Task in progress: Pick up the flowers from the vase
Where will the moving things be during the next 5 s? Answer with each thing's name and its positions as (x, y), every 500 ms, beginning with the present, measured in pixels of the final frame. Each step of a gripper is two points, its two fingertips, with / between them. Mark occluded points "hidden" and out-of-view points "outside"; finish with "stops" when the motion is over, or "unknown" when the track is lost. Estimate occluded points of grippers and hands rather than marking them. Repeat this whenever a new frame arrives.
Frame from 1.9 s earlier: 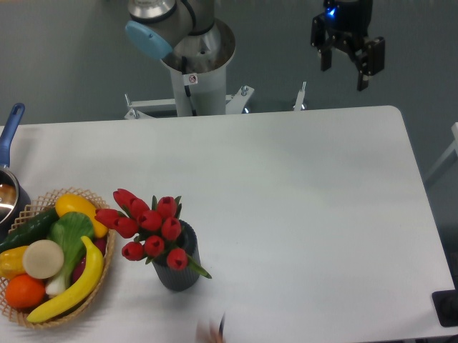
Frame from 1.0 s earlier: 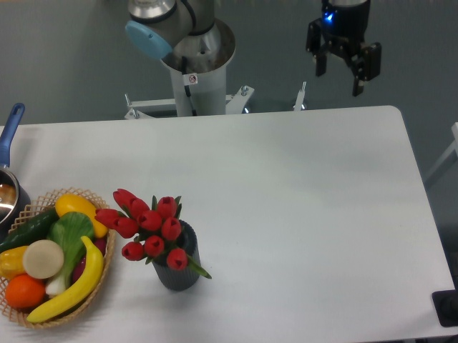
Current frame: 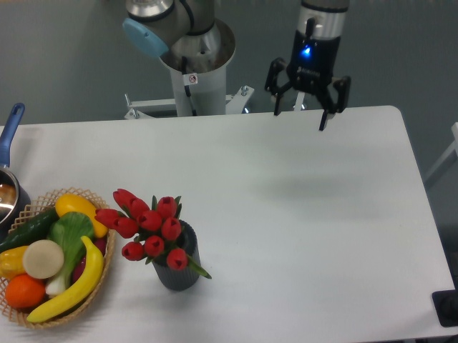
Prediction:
gripper: (319, 128)/(277, 115) (298, 151)/(255, 135) (269, 174)/(229, 154) (247, 189)/(209, 165) (231, 200)/(194, 173) (224, 215)/(189, 185) (216, 233)/(183, 202) (200, 245)/(169, 212) (189, 248)/(160, 214) (179, 253)/(151, 218) (174, 252)/(149, 220)

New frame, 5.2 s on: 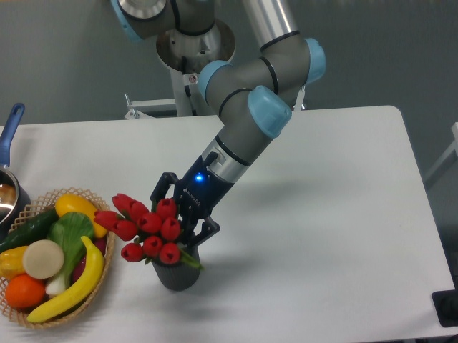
red tulip bouquet: (148, 232) (152, 228) (156, 225) (160, 222) (154, 211) (152, 200) (158, 191) (186, 174) (220, 156) (346, 134) (383, 130)
gripper: (170, 250)/(150, 224) (166, 247)/(153, 230) (172, 246)/(158, 229) (179, 238)/(161, 222) (169, 227)/(150, 210) (164, 219)/(143, 201) (173, 215)/(150, 197) (173, 205)/(148, 186) (230, 186)/(201, 170) (352, 161)/(320, 152) (387, 156)/(356, 149)

